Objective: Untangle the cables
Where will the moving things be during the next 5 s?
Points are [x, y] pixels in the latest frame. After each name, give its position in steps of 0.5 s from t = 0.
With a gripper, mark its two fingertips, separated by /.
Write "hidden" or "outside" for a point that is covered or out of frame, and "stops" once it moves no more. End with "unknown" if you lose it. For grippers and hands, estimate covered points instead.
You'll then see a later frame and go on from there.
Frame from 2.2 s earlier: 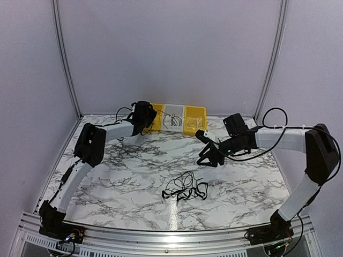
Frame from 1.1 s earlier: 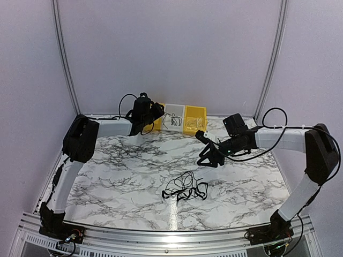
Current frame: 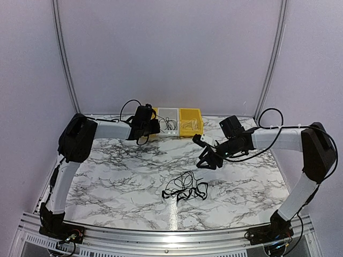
yellow bin: [147, 122] [139, 130] stops
white bin: [168, 122] [164, 129] stops
yellow bin: [191, 122] [188, 129] stops
coiled black cable: [168, 124] [163, 132] stops
thin white cable: [190, 125] [187, 132] stops
robot's left gripper: [154, 127]/[158, 126] [146, 136]/[155, 135] [138, 121]/[146, 119] [137, 124]/[144, 123] [140, 125]/[144, 125] [149, 124]/[149, 124] [162, 124]/[162, 124] [153, 121]/[162, 121] [134, 116]/[146, 117] [120, 147]/[136, 151] [141, 172]/[154, 176]
robot's right gripper: [197, 166]/[199, 159] [196, 167]/[199, 159] [196, 168]/[198, 160] [196, 169]/[198, 161] [196, 171]/[198, 163] [196, 173]/[198, 164] [196, 173]/[198, 165] [196, 173]/[197, 165] [196, 166]/[198, 158] [196, 174]/[197, 165] [191, 179]/[192, 171]

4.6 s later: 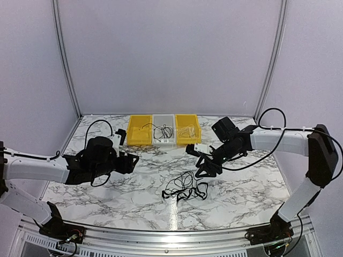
thin black cable: [186, 180] [186, 180] [186, 181] [183, 170] [182, 166] [182, 166] [182, 166] [181, 166] [175, 166] [157, 160] [146, 159]
robot's left gripper: [125, 155]/[139, 158] [143, 177]/[156, 180] [143, 178]/[156, 181] [156, 168]/[171, 172] [170, 156]/[183, 159] [162, 153]/[177, 158] [167, 148]/[180, 154] [173, 147]/[177, 149] [169, 152]/[169, 152] [144, 132]/[144, 132] [136, 134]/[136, 134]
robot's right gripper: [196, 176]/[197, 167] [187, 176]/[188, 169] [186, 175]/[187, 173] [185, 159]/[185, 159] [183, 153]/[183, 153] [184, 151]/[184, 151] [184, 151]/[184, 151] [183, 152]/[183, 152] [180, 179]/[179, 173] [182, 189]/[182, 187] [183, 162]/[184, 153]

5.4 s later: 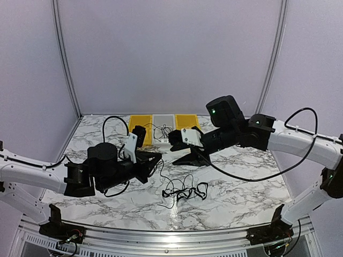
thin black cable: [165, 180] [165, 178] [158, 163] [153, 146] [155, 131] [124, 100] [137, 112] [141, 113] [140, 119] [140, 127] [140, 131]
robot's left gripper: [160, 155]/[160, 155] [168, 159]/[168, 159] [147, 128]/[147, 128] [135, 106]/[135, 106] [134, 99]/[134, 99] [116, 80]/[116, 80] [128, 89]/[128, 89] [133, 91]/[133, 91] [130, 98]/[130, 98] [137, 115]/[137, 115] [136, 120]/[142, 118]
robot's right gripper: [173, 164]/[171, 151] [167, 172]/[165, 165] [178, 187]/[178, 186] [188, 184]/[187, 174] [197, 181]/[196, 171] [198, 182]/[199, 168] [205, 178]/[207, 166] [208, 175]/[210, 164] [208, 177]/[210, 166] stops

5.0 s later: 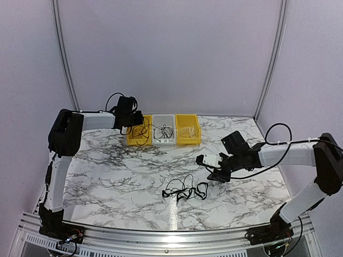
robot's left gripper: [137, 119]/[142, 118] [128, 110]/[136, 108] [134, 124]/[143, 122] [136, 129]/[144, 127] [143, 127]/[144, 127] [151, 128]/[151, 128] [163, 122]/[163, 122] [169, 129]/[169, 129] [163, 125]/[170, 124] [151, 105]/[161, 104] [132, 124]/[142, 124]
robot's right gripper: [208, 178]/[211, 167] [208, 179]/[210, 168] [204, 172]/[207, 161] [203, 172]/[206, 162] [204, 173]/[206, 162] [205, 173]/[207, 163] [205, 173]/[207, 163] [205, 173]/[207, 163] [205, 173]/[207, 163] [205, 173]/[208, 163] [184, 132]/[187, 126]

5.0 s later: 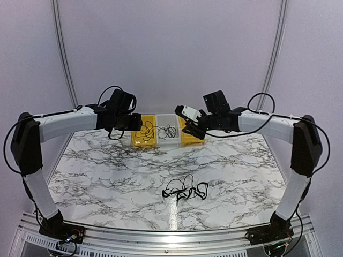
robot's left gripper: [132, 124]/[142, 124] [110, 127]/[122, 129] [104, 132]/[115, 133] [104, 133]/[115, 134] stops
robot's right gripper: [184, 132]/[187, 126] [165, 132]/[169, 127] [162, 134]/[164, 130] [166, 129]/[167, 129] [169, 127]/[169, 127] [167, 130]/[168, 130] [171, 126]/[171, 126] [178, 116]/[178, 116] [178, 121]/[178, 121] [179, 127]/[176, 116] [184, 120]/[186, 106]

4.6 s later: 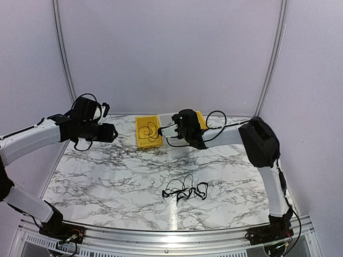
thin black cable: [182, 187] [182, 187] [182, 187] [181, 184] [178, 180] [174, 178] [166, 177] [159, 177] [157, 179] [155, 180] [153, 182]
thick black cable: [187, 192] [187, 192] [187, 192] [187, 191] [185, 189] [181, 187] [172, 182] [163, 177] [161, 178] [159, 179] [157, 180]
robot's left gripper: [105, 134]/[117, 135] [107, 135]/[117, 136] [134, 147]/[148, 156] [120, 150]/[142, 157] [142, 153]/[156, 162] [170, 160]/[179, 170] [178, 158]/[178, 159] [162, 148]/[162, 148] [158, 147]/[158, 147] [158, 148]/[158, 148] [154, 150]/[154, 150]
robot's right gripper: [179, 126]/[177, 115] [187, 126]/[188, 114] [196, 182]/[195, 174] [192, 186]/[193, 181] [189, 166]/[189, 166] [182, 169]/[182, 169] [185, 175]/[184, 174] [185, 185]/[185, 179] [181, 173]/[181, 166] [170, 175]/[170, 167] [177, 171]/[177, 163]

